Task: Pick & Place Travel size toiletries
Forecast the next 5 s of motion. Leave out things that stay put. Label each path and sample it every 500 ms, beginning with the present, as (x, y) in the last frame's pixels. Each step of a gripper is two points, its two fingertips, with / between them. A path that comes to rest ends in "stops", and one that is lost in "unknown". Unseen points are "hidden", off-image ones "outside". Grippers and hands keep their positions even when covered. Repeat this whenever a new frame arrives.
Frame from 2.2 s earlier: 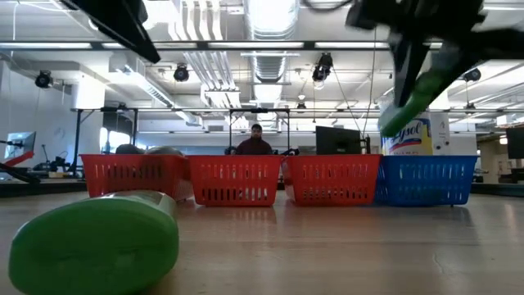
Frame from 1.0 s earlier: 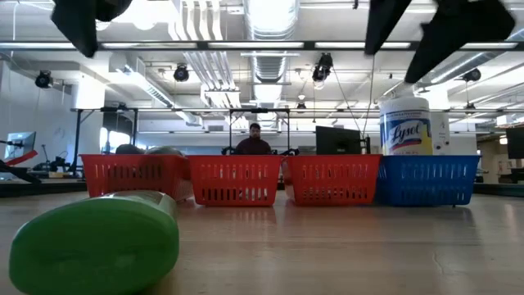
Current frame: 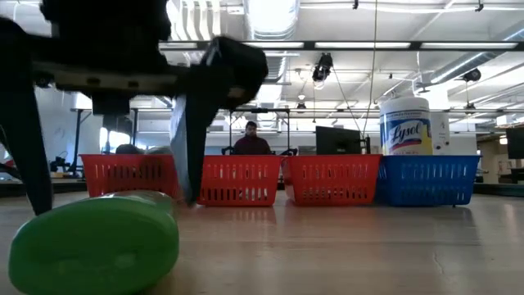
green shampoo bottle: (98, 242) (148, 142) (198, 42) (227, 2) (242, 3) (268, 8) (348, 62) (416, 120) hidden hidden hidden
robot's left gripper: (202, 191)/(56, 218) (153, 208)/(75, 215) outside outside outside outside (218, 64)/(201, 51) (163, 73)/(151, 54) (136, 83)/(128, 62) (137, 84)/(130, 64) (140, 81)/(133, 58)
robot's right gripper: outside outside outside/(429, 4) outside outside outside (380, 49)/(397, 60) (409, 122)/(425, 124) (404, 145)/(426, 146) (384, 129)/(418, 134) outside

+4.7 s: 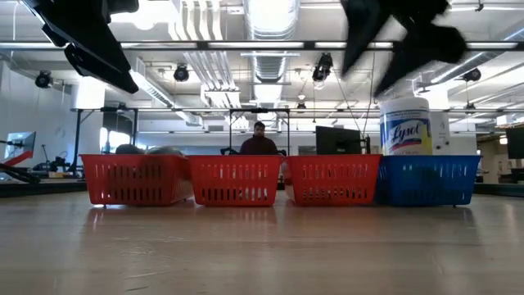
robot's left gripper: (137, 83)/(130, 62) (140, 80)/(133, 57) (137, 74)/(131, 42) (147, 47)/(133, 3) (153, 36)/outside outside outside (118, 27)/outside (116, 35)/(95, 7) stops
robot's right gripper: (348, 88)/(380, 103) outside outside outside outside outside/(435, 7) (440, 41)/(434, 49) (440, 59)/(436, 64) (442, 57)/(434, 68) (444, 54)/(432, 70) (446, 51)/(430, 72)

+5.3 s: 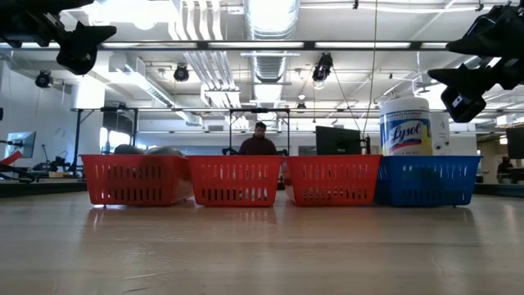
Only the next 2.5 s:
robot's right gripper: (447, 50)/(429, 74) (448, 49)/(429, 74) (445, 52)/(430, 72) (443, 55)/(433, 69) stops

